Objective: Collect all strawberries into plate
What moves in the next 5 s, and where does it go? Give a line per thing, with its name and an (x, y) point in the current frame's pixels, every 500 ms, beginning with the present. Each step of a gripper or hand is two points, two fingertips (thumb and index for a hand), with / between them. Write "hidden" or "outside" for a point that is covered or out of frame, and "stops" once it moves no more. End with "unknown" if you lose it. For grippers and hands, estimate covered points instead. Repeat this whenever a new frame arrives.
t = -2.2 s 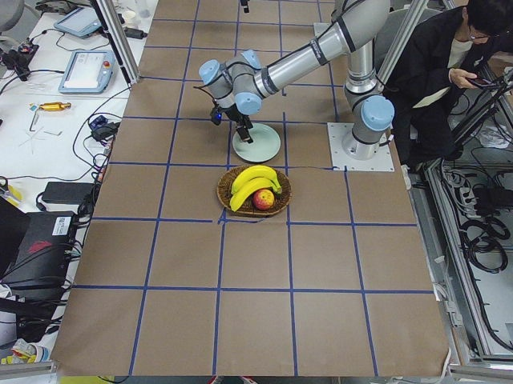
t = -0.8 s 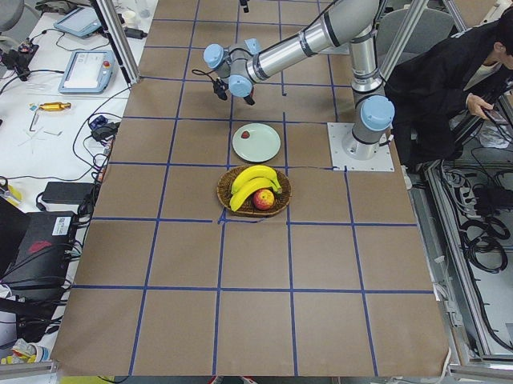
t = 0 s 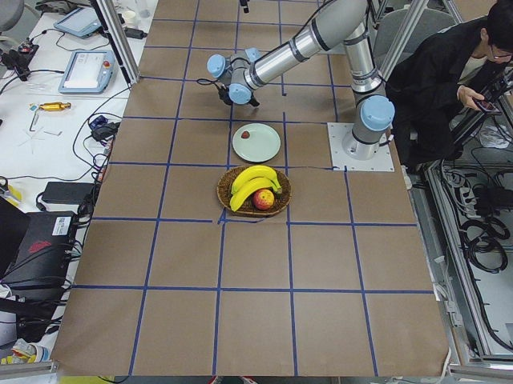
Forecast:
red strawberry: (252, 102) (247, 102) (241, 102) (245, 116) (259, 135) (270, 149) (268, 148) stops
hand on the right: (484, 98)/(480, 110) (482, 89)/(479, 101) (479, 80)/(477, 92) (479, 75)/(478, 87) (482, 78)/(480, 90) (480, 79)/(476, 92) (461, 71)/(459, 83) (444, 63)/(443, 75) (450, 78)/(447, 89) (456, 89)/(454, 101) (462, 100)/(461, 111)
hand on the left: outside outside outside outside outside outside outside (445, 95)/(458, 105) (433, 124)/(451, 134) (433, 136)/(449, 146) (438, 139)/(450, 148)
robot's left gripper: (259, 106)/(250, 94) (254, 105)/(250, 99) (245, 104)/(242, 98) (247, 120)/(247, 115) (257, 138)/(259, 131) (251, 138)/(253, 124) (243, 120)/(242, 105) (241, 105)/(237, 89) (247, 99)/(241, 85) (252, 97)/(247, 84) (252, 95)/(249, 88)

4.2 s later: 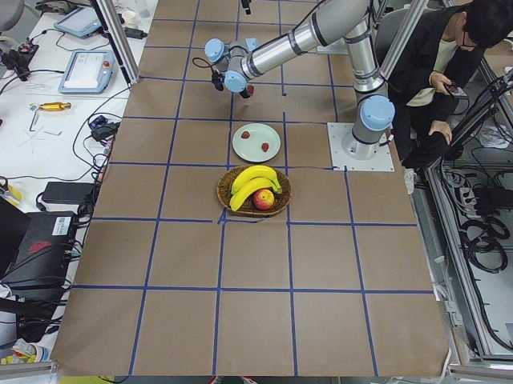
red strawberry: (250, 90) (250, 90) (250, 90) (246, 92) (243, 100) (245, 114) (247, 129) (256, 137) (263, 143) stops
hand on the right: (451, 82)/(449, 94) (458, 93)/(456, 104) (464, 103)/(463, 115) (468, 106)/(467, 119) (470, 104)/(468, 116) stops
hand on the left: (430, 134)/(448, 144) (434, 137)/(449, 147) (439, 141)/(450, 149) stops
robot's left gripper: (249, 98)/(243, 83) (252, 96)/(248, 86) (252, 95)/(249, 89) (247, 94)/(245, 88) (242, 108)/(241, 102) (242, 123)/(242, 117) (246, 133)/(247, 127) (248, 137)/(251, 122) (231, 126)/(234, 111) (223, 103)/(227, 89) (233, 84)/(233, 70)

